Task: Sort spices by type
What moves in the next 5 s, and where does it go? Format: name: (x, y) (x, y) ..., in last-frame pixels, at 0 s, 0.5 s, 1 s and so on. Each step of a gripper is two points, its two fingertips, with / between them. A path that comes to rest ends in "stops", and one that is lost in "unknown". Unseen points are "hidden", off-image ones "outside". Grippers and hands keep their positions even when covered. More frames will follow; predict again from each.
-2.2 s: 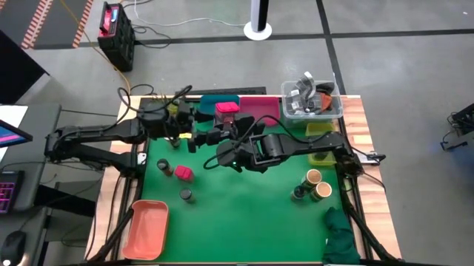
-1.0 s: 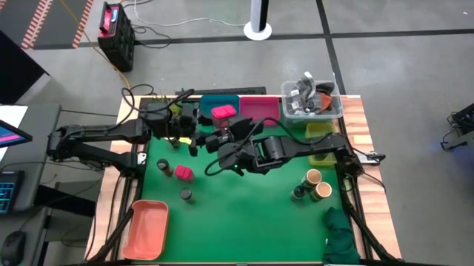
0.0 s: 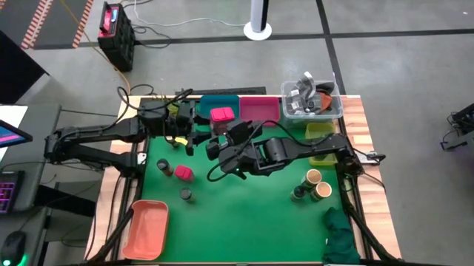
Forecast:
square spice jar with pink lid: (222, 120) (221, 126) (220, 141) (218, 149) (217, 151) (218, 151) (228, 148) (242, 124) (249, 108) stops
robot's left gripper: (219, 122)/(219, 132) (219, 124)/(219, 135) (216, 143)/(213, 154) (214, 151)/(210, 161) (214, 151)/(210, 161) (216, 145)/(212, 157) (210, 133)/(209, 150) (188, 117)/(193, 132) (185, 120)/(190, 133) stops
robot's right gripper: (210, 129)/(232, 119) (218, 130)/(239, 118) (227, 152)/(240, 130) (223, 158)/(229, 135) (217, 162)/(221, 141) (219, 159)/(221, 146) (227, 158)/(231, 145) (242, 130)/(250, 121) (246, 105)/(258, 102) (245, 109)/(255, 107) (245, 104)/(255, 103)

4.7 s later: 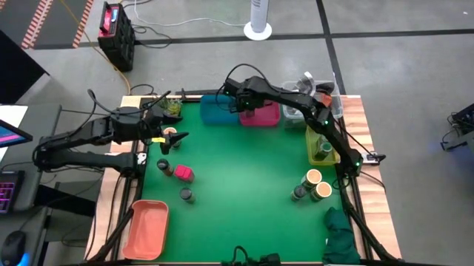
square spice jar with pink lid: (184, 174) (184, 174) (184, 174) (184, 174) (184, 174) (184, 174) (184, 174) (184, 174) (185, 175) (188, 174) (199, 170)
robot's left gripper: (183, 120)/(189, 133) (182, 117)/(188, 130) (182, 117)/(188, 130) (182, 117)/(188, 130) (181, 127)/(186, 141) (175, 149)/(176, 164) (179, 159)/(175, 174) (184, 167)/(178, 182) (189, 166)/(184, 181) (185, 168)/(181, 181) (198, 165)/(196, 174)
robot's right gripper: (245, 108)/(256, 106) (246, 102)/(257, 101) (247, 107)/(258, 106) (244, 107)/(256, 105) (248, 111)/(263, 105) (240, 111)/(256, 102) (236, 140)/(251, 126) (243, 154)/(257, 138) (246, 153)/(261, 137) (249, 155)/(264, 138) (249, 162)/(262, 144)

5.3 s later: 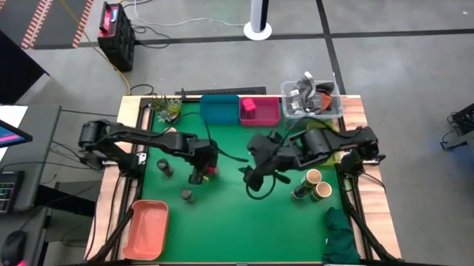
square spice jar with pink lid: (210, 168) (217, 168) (221, 167) (219, 167) (217, 166) (217, 166) (217, 166) (217, 166) (216, 166) (216, 168) (216, 160)
robot's left gripper: (210, 163)/(208, 172) (219, 162)/(217, 171) (221, 161)/(219, 170) (221, 159)/(219, 168) (218, 157)/(217, 170) (212, 136)/(213, 150) (199, 130)/(202, 143) (194, 130)/(197, 144) (182, 126)/(186, 139) stops
robot's right gripper: (240, 169)/(252, 151) (227, 149)/(239, 132) (256, 162)/(267, 146) (276, 159)/(286, 146) (274, 154)/(286, 142) (268, 157)/(278, 144) (236, 168)/(243, 151) (217, 167)/(221, 148) (214, 170)/(217, 152) (213, 175)/(216, 158) (216, 167)/(219, 157)

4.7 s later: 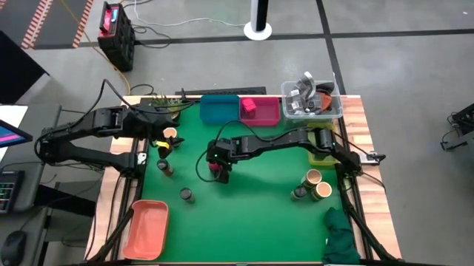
square spice jar with pink lid: (216, 168) (216, 154) (230, 134) (244, 115) (255, 106) (259, 108) stops
robot's left gripper: (180, 126)/(184, 139) (178, 125)/(182, 138) (177, 122)/(180, 136) (174, 121)/(177, 136) (174, 124)/(177, 139) (174, 124)/(177, 139) (174, 125)/(177, 139) (172, 128)/(175, 142) (170, 144)/(170, 157) (174, 140)/(176, 153) (174, 136)/(177, 148)
robot's right gripper: (213, 174)/(216, 158) (217, 158)/(221, 149) (233, 114)/(242, 109) (253, 97)/(264, 94) (256, 100)/(266, 97) (255, 105)/(265, 104) (257, 109)/(268, 108) (250, 108)/(264, 106) (237, 120)/(249, 109) (248, 149)/(258, 135) (279, 168)/(290, 156)

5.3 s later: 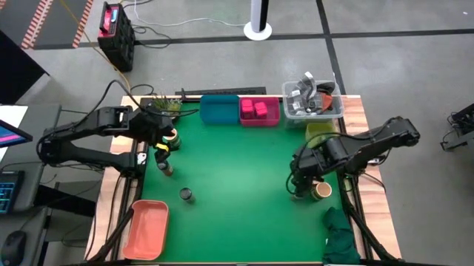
round spice jar with tan lid: (321, 191) (321, 191) (321, 191) (321, 191) (321, 191) (319, 204) (288, 187) (259, 155) (242, 128) (225, 100) (226, 100)
robot's left gripper: (175, 136)/(179, 148) (175, 138)/(178, 150) (176, 138)/(179, 150) (176, 138)/(179, 150) (176, 136)/(179, 149) (175, 137)/(179, 149) (177, 136)/(181, 148) (180, 131)/(184, 143) (171, 120)/(176, 132) stops
robot's right gripper: (300, 178)/(313, 165) (321, 189)/(337, 176) (319, 197)/(335, 184) (316, 199)/(331, 187) (318, 196)/(329, 187) (323, 212)/(332, 202) (292, 196)/(301, 187) (245, 148)/(253, 137) (222, 118)/(231, 109) (216, 104)/(226, 96) (224, 107)/(232, 99)

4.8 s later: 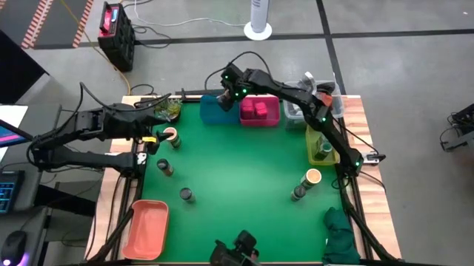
round spice jar with tan lid: (226, 98) (228, 103) (230, 106) stops
round spice jar with tan lid: (172, 137) (172, 137) (172, 137) (172, 137) (172, 137) (172, 137) (172, 137) (172, 137) (173, 137) (181, 136) (191, 134)
robot's left gripper: (168, 122)/(173, 134) (169, 122)/(174, 134) (169, 123)/(175, 135) (169, 124)/(175, 135) (169, 127)/(174, 138) (167, 130)/(174, 141) (168, 128)/(177, 140) (165, 129)/(176, 141) (168, 136)/(179, 146) (176, 136)/(183, 143) (192, 122)/(199, 129)
robot's right gripper: (224, 104)/(233, 97) (228, 111)/(236, 102) (232, 113)/(239, 104) (231, 115)/(239, 105) (232, 117)/(241, 105) (235, 110)/(246, 96) (237, 128)/(248, 111) (235, 135)/(247, 118) (235, 135)/(247, 118) (234, 137)/(247, 120) (248, 146)/(259, 129)

